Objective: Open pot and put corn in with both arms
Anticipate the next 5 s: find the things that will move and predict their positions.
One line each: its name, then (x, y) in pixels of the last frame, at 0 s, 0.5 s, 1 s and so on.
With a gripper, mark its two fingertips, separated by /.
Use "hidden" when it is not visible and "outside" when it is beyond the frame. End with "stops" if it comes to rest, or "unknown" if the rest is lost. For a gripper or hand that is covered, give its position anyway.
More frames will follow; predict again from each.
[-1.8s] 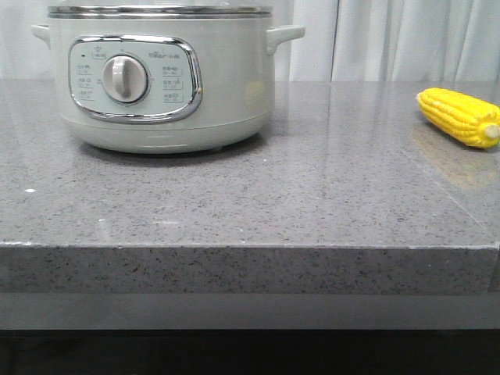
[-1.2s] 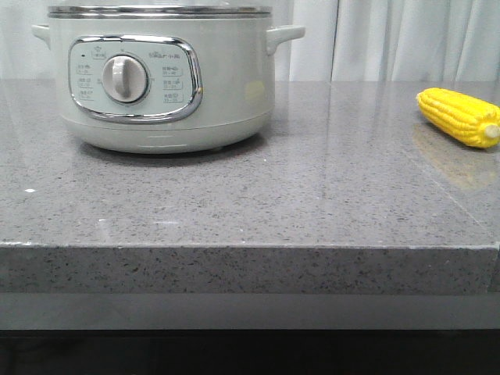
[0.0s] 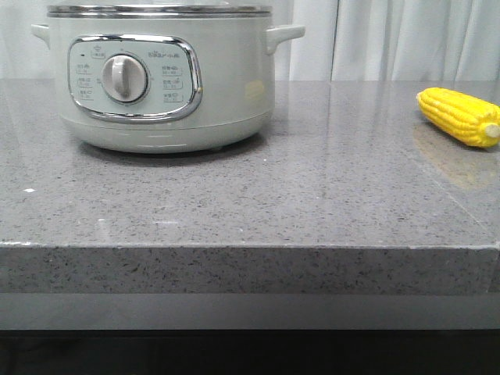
robot's right gripper: outside outside outside outside outside outside outside outside outside outside (483, 50)/outside

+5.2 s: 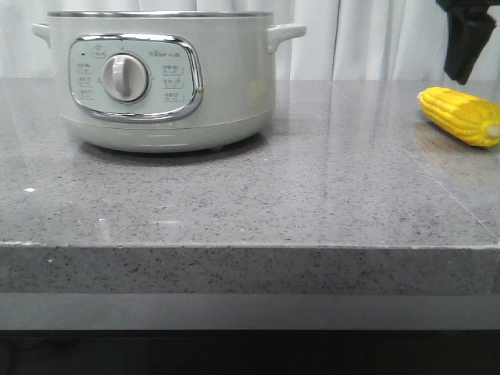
yellow corn cob: (461, 117) (459, 117) (456, 107) (460, 56) hidden hidden (212, 0) hidden hidden hidden hidden
robot's right gripper: (466, 63)/outside (440, 108)/(487, 105) (446, 123)/(479, 121) (451, 41)/(487, 44) outside outside outside (181, 39)/(212, 41) (176, 12)/(216, 17) outside outside

